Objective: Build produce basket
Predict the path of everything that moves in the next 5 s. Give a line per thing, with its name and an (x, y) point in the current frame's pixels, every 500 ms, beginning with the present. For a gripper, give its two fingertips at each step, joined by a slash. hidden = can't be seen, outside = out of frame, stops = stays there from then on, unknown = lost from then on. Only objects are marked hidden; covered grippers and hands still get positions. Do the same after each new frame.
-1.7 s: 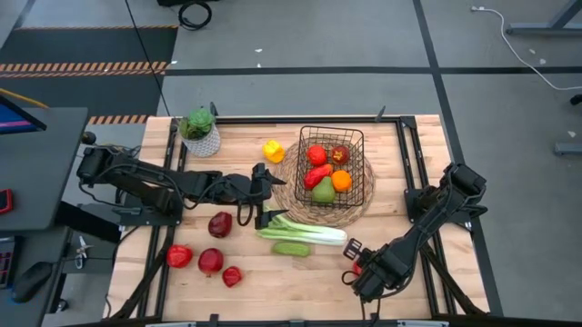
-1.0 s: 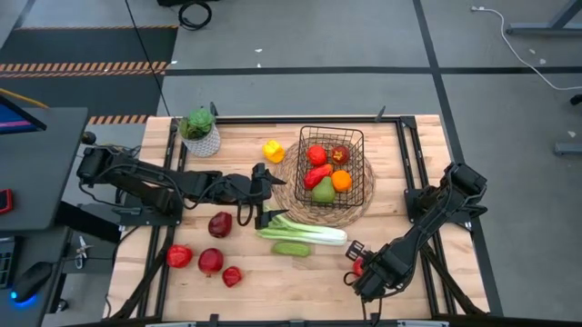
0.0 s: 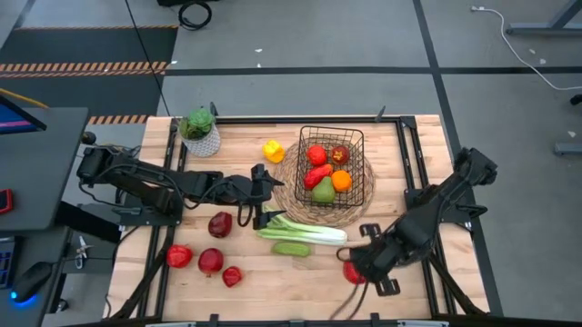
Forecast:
bright red pomegranate: (356, 271) (343, 241) (337, 224) (325, 220) (305, 197) (300, 191) (318, 180) (329, 179) (332, 186) (335, 192) (334, 193)
robot's right gripper: (367, 268)/(367, 268) (359, 245)/(359, 244) (351, 220)/(351, 219) (340, 224)/(340, 224) (321, 200)/(321, 201) (321, 186)/(321, 187) (320, 187)/(321, 187) (343, 169)/(344, 169) (337, 193)/(338, 194) (340, 191)/(341, 191) (335, 188)/(336, 188)

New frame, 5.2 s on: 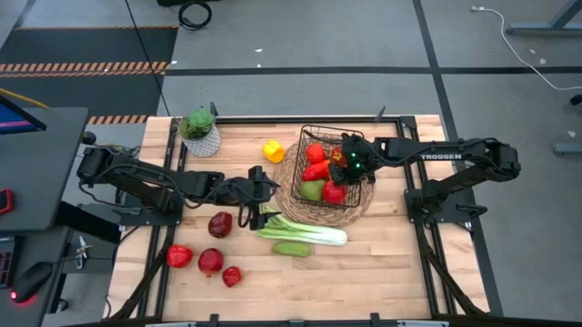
robot's left gripper: (281, 187)/(282, 213) (281, 187)/(282, 213) (281, 187)/(282, 213) (281, 187)/(282, 213) (281, 187)/(282, 213) (281, 187)/(282, 213) (281, 187)/(282, 213) (281, 187)/(282, 213) (282, 187)/(285, 212) (275, 198)/(279, 221) (252, 196)/(261, 220)
robot's right gripper: (334, 184)/(335, 184) (334, 182)/(335, 182) (333, 181)/(334, 181) (336, 176)/(340, 176) (327, 179)/(340, 180) (314, 185)/(322, 186) (307, 179)/(314, 174) (312, 198)/(313, 184) (310, 198)/(311, 183) (311, 204)/(311, 190) (322, 190)/(325, 175)

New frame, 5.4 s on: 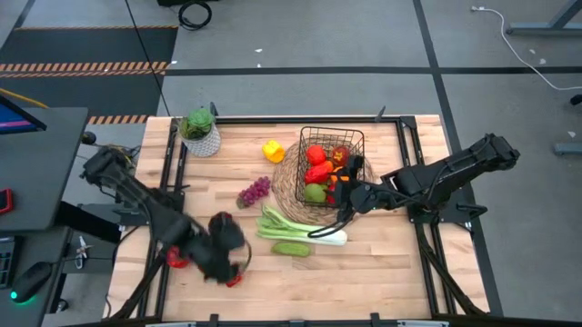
small red-yellow apple: (232, 276) (232, 276) (232, 276) (232, 276) (233, 274) (233, 272) (246, 255) (269, 226) (293, 201) (311, 190) (322, 175)
robot's left gripper: (241, 239)/(245, 266) (244, 267)/(236, 294) (244, 276)/(228, 297) (244, 272)/(227, 291) (243, 266)/(227, 286) (240, 268)/(229, 282) (255, 242)/(243, 254) (280, 211)/(271, 225) (300, 194)/(294, 213) (318, 177)/(312, 196) (329, 169)/(322, 186)
robot's right gripper: (325, 189)/(327, 174) (317, 184)/(321, 169) (317, 184)/(321, 169) (316, 185)/(320, 170) (316, 187)/(319, 172) (329, 182)/(333, 167) (344, 176)/(350, 162) (357, 189)/(361, 175) (361, 193)/(364, 180) (370, 181)/(374, 170) (369, 160)/(373, 149)

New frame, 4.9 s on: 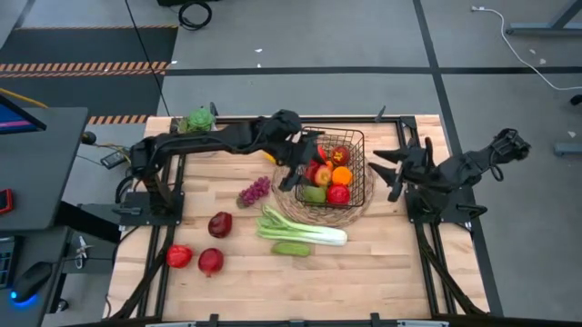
small red-yellow apple: (322, 175) (324, 172) (326, 170) (328, 171) (325, 171) (315, 177) (321, 190) (325, 187) (324, 183) hidden hidden
robot's left gripper: (328, 169)/(319, 187) (329, 170)/(325, 185) (325, 167)/(331, 174) (327, 173)/(335, 177) (324, 172)/(329, 183) (317, 169)/(316, 189) (325, 187)/(313, 201) (330, 169)/(324, 186) (330, 164)/(325, 181) (331, 168)/(327, 185) (336, 166)/(332, 188)

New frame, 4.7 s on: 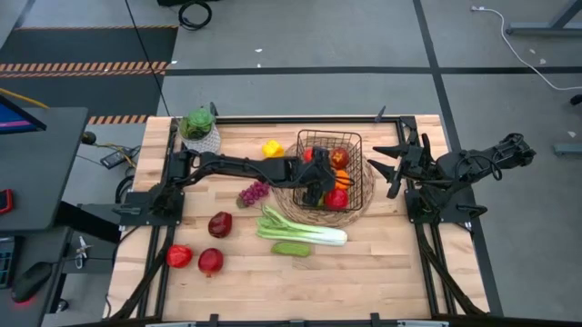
large dark red apple: (220, 224) (220, 224) (220, 224) (220, 224) hidden (220, 224) (220, 224) (222, 224) (225, 227) (231, 229) (231, 231)
robot's left gripper: (332, 168)/(328, 186) (335, 165)/(331, 188) (320, 144)/(321, 170) (284, 166)/(285, 192) (238, 189)/(251, 211) (213, 242)/(228, 262) (204, 216)/(227, 228) (208, 212)/(228, 224) (215, 220)/(232, 231) (227, 223)/(241, 237) (226, 224)/(240, 238)
robot's right gripper: (368, 160)/(372, 149) (368, 160)/(372, 149) (368, 160)/(372, 149) (368, 159)/(373, 148) (371, 151)/(377, 139) (377, 143)/(383, 131) (374, 146)/(380, 133) (372, 147)/(378, 135) (371, 143)/(377, 131) stops

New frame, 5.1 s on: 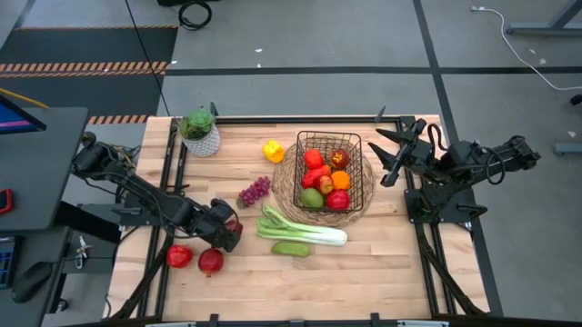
large dark red apple: (231, 232) (228, 240) (235, 238) (256, 210) (264, 202) (272, 195) (281, 189) (289, 185) (296, 181) (299, 165) (317, 164)
robot's left gripper: (225, 225)/(240, 239) (224, 231)/(235, 247) (232, 228)/(240, 246) (259, 201)/(258, 224) (278, 187)/(267, 203) (285, 195)/(273, 192) (287, 194)/(275, 199) (288, 174)/(277, 198) (299, 170)/(295, 188) (297, 158)/(302, 166) (311, 156)/(320, 166)
robot's right gripper: (368, 142)/(375, 130) (368, 142)/(375, 130) (368, 143)/(374, 131) (363, 151)/(369, 139) (359, 175)/(361, 164) (360, 181)/(363, 171) (360, 181)/(362, 170) stops

